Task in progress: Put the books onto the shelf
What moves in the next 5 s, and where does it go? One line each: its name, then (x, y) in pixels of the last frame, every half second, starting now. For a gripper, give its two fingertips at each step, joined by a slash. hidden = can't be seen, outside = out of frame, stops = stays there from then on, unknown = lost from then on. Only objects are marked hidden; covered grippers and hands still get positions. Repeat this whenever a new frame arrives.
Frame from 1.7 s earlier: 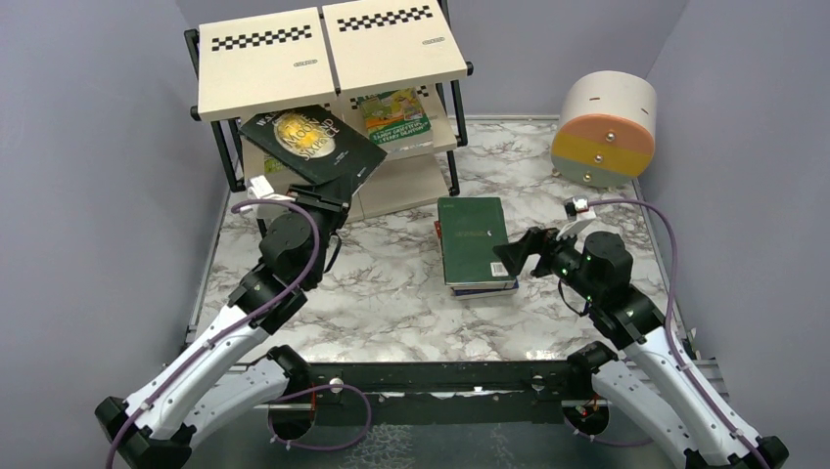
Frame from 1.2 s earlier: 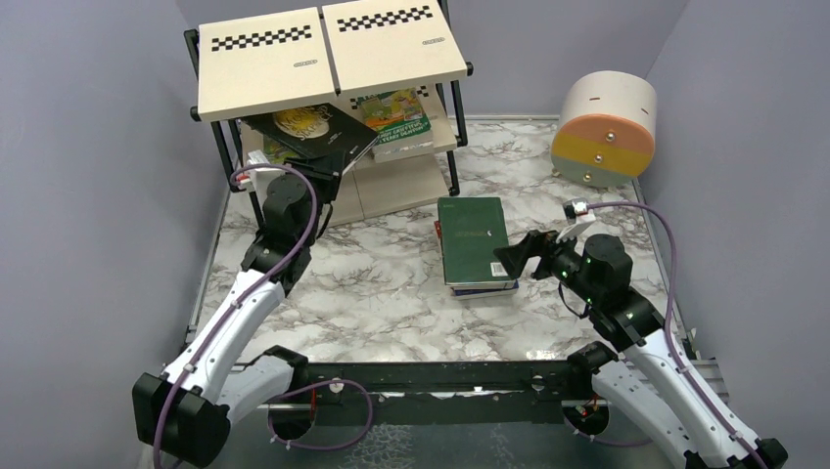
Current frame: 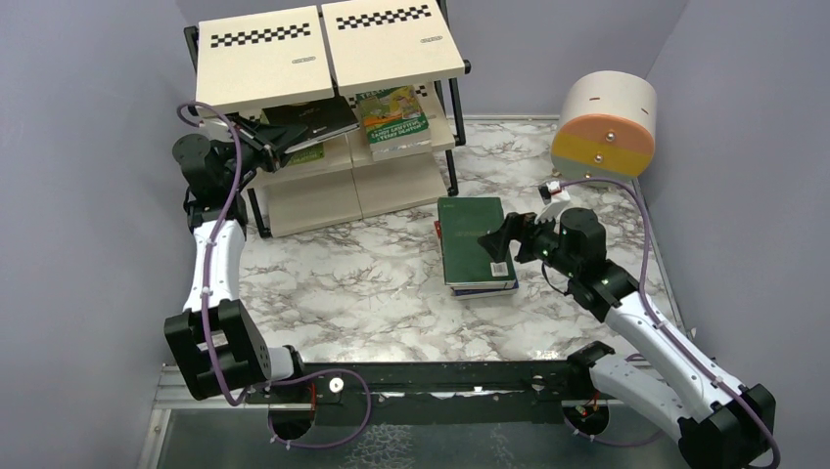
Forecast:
black book with gold moon: (305, 114) (307, 128) (309, 142) (309, 132) (323, 120) (327, 121) (316, 130) (299, 143) (292, 144) (297, 141) (301, 142)
robot's left gripper: (304, 129)/(304, 125) (300, 145)/(299, 141) (304, 161)/(304, 158) (303, 155)/(302, 151) (332, 141)/(331, 136) (330, 148)/(329, 144) (325, 153)/(324, 149) (308, 169)/(307, 165) (302, 168)/(300, 163) (306, 168)/(305, 163) (309, 171)/(308, 167)

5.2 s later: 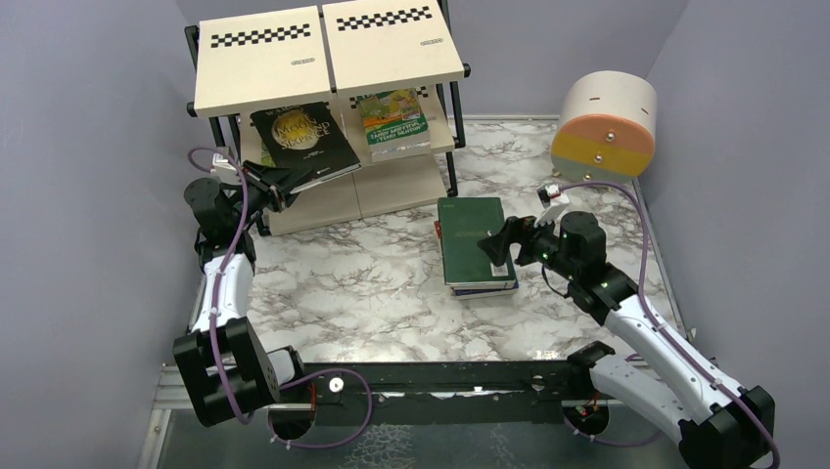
robot's left gripper: (310, 171)/(309, 167) (310, 176)/(308, 162) (309, 189)/(306, 173) (320, 205)/(317, 191) (321, 203)/(319, 190) (319, 197)/(317, 184) (317, 191)/(315, 178) (315, 190)/(313, 176) (306, 185)/(304, 170) (298, 180)/(296, 165) (293, 177)/(290, 162)

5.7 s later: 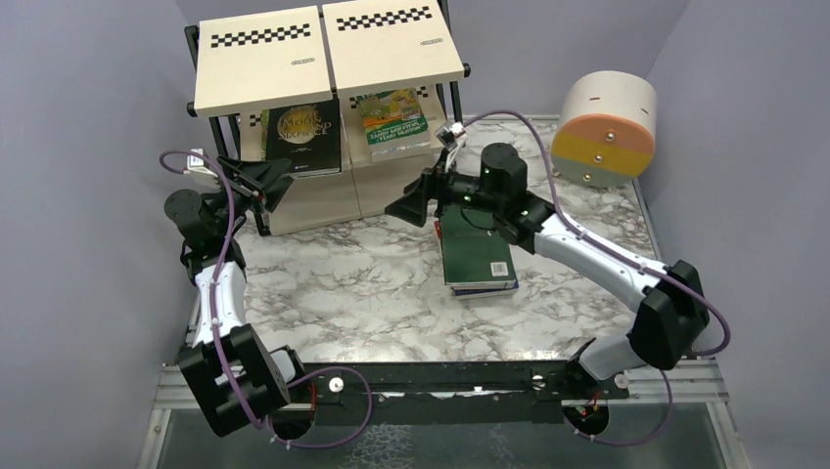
robot's right gripper: (387, 207)/(404, 189) (346, 195)/(357, 181) (326, 189)/(341, 170) (321, 180)/(341, 159) (316, 173)/(337, 151) (313, 170)/(337, 151) (315, 167)/(340, 149) (310, 165)/(335, 148) stops

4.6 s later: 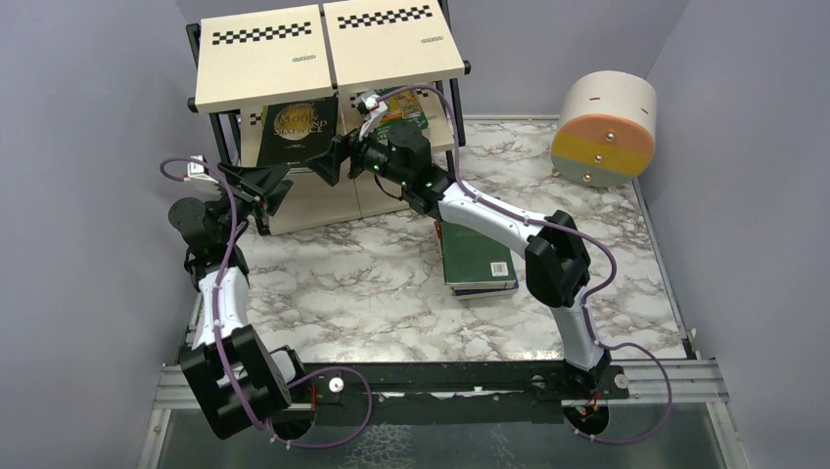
robot's left gripper: (290, 178)/(287, 164) (287, 179)/(285, 166) (285, 175)/(282, 165) (283, 172)/(280, 163) (280, 166)/(278, 160) (280, 165)/(278, 160) (278, 166)/(276, 161) (275, 166)/(273, 162) (276, 168)/(271, 159) (279, 172)/(273, 161) (287, 181)/(283, 170)
robot's right gripper: (305, 165)/(329, 146) (305, 165)/(329, 146) (305, 165)/(329, 146) (305, 165)/(329, 146) (305, 165)/(329, 146) (305, 165)/(330, 147) (301, 164)/(326, 146) (297, 163)/(321, 144) (296, 163)/(320, 144) (300, 169)/(324, 150) (325, 167)/(351, 146)

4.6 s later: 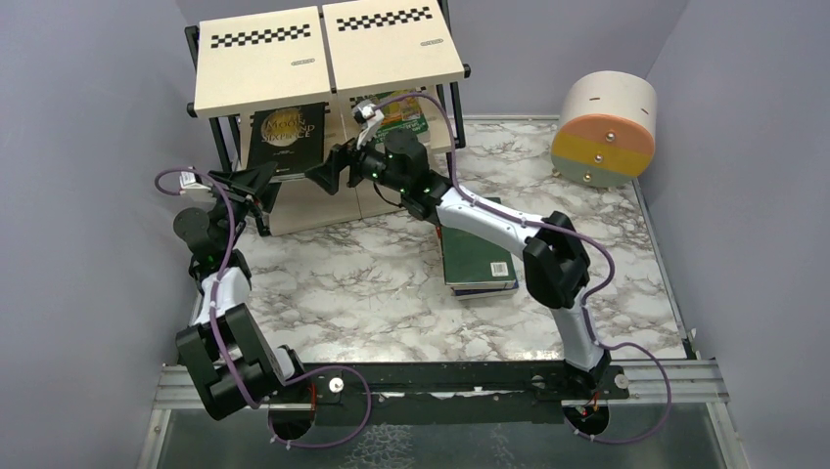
robot's left gripper: (279, 173)/(274, 162) (289, 182)/(285, 172) (292, 187)/(289, 177) (296, 191)/(294, 180) (300, 189)/(298, 179) (301, 186)/(298, 177) (298, 181)/(296, 171) (297, 177)/(294, 167) (296, 174)/(293, 164) stops
robot's right gripper: (306, 173)/(330, 155) (331, 165)/(357, 144) (373, 175)/(403, 153) (380, 180)/(411, 159) (382, 179)/(413, 159) (383, 179)/(415, 159) (384, 177)/(416, 158) stops

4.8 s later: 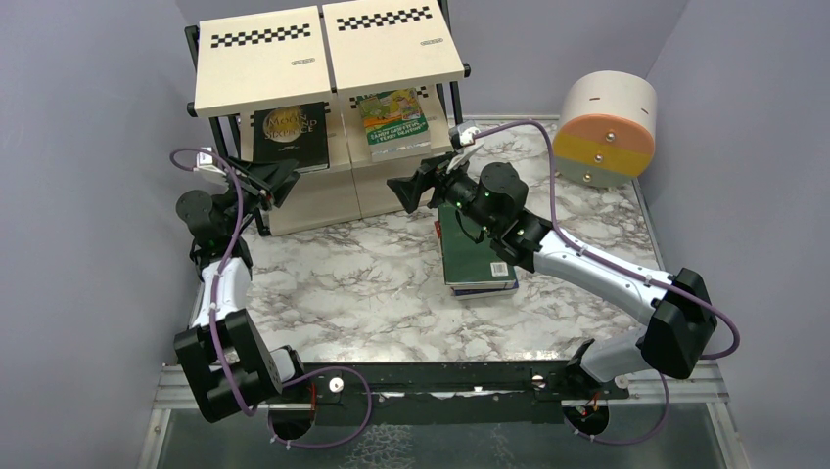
robot's left gripper: (297, 170)/(295, 160) (298, 167)/(296, 157) (298, 164)/(296, 154) (298, 164)/(296, 153) (310, 179)/(308, 170) (397, 230)/(400, 222) (423, 251)/(431, 242) (438, 256)/(446, 248) (440, 259)/(448, 251) stops
robot's right gripper: (390, 178)/(421, 160) (390, 178)/(421, 160) (391, 177)/(422, 159) (392, 176)/(424, 159) (396, 179)/(428, 163) (459, 203)/(496, 202) (483, 227)/(519, 230) (477, 235)/(510, 238) (474, 236)/(507, 238) (479, 237)/(513, 241) (472, 241)/(504, 241)

